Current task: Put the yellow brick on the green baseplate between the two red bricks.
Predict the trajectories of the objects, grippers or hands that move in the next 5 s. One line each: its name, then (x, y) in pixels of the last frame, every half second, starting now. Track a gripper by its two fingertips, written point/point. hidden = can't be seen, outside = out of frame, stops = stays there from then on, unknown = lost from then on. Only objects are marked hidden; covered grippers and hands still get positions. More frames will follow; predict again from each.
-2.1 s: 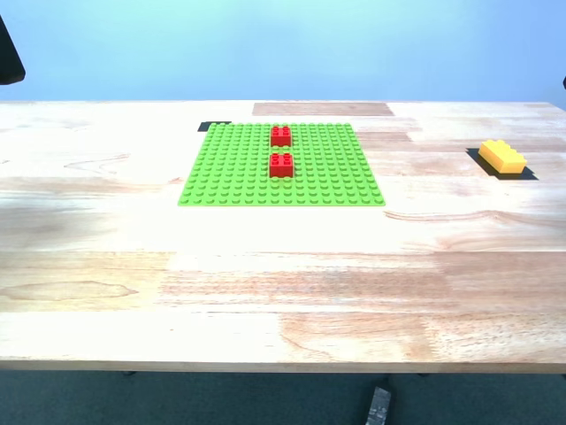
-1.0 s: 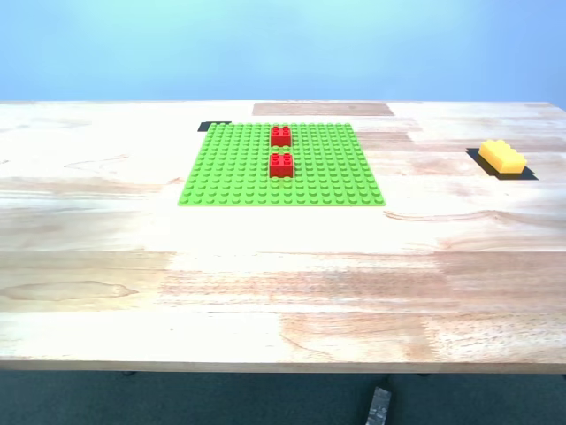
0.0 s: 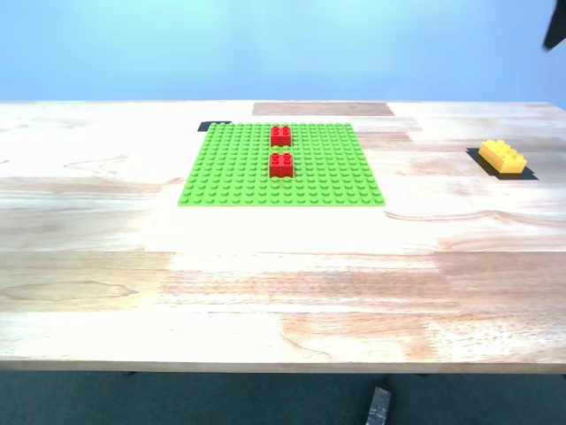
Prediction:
yellow brick: (502, 157) (502, 157) (502, 157) (501, 157) (496, 139) (454, 79) (367, 26) (305, 90) (286, 112) (285, 129) (283, 139)
right gripper: (545, 50)/(564, 51) (507, 113)/(541, 113) (493, 146)/(525, 145) (488, 163)/(518, 155) (485, 152)/(512, 137) (446, 90)/(468, 78) (364, 43)/(377, 31) (310, 106)/(314, 93) (292, 127)/(294, 113) (291, 144)/(292, 130) (290, 152)/(291, 138)

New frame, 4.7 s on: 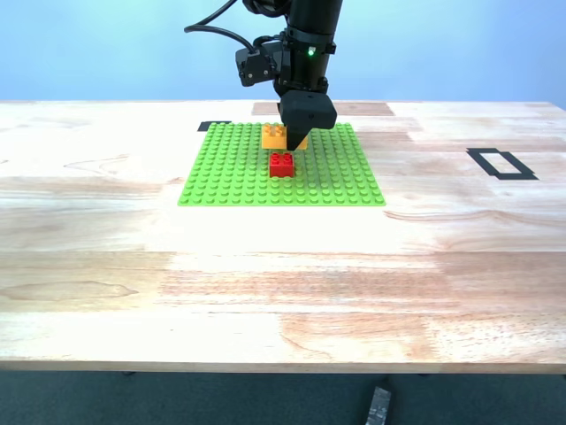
yellow brick: (284, 136) (283, 140) (282, 145) (281, 149) stops
right gripper: (290, 151)/(291, 136) (289, 154)/(290, 139) (289, 157)/(290, 142) (288, 160)/(289, 145) (285, 139)/(286, 128) (281, 134)/(282, 129) (279, 140)/(280, 136) (279, 146)/(281, 143) (279, 146)/(280, 143) (305, 58)/(308, 55) outside

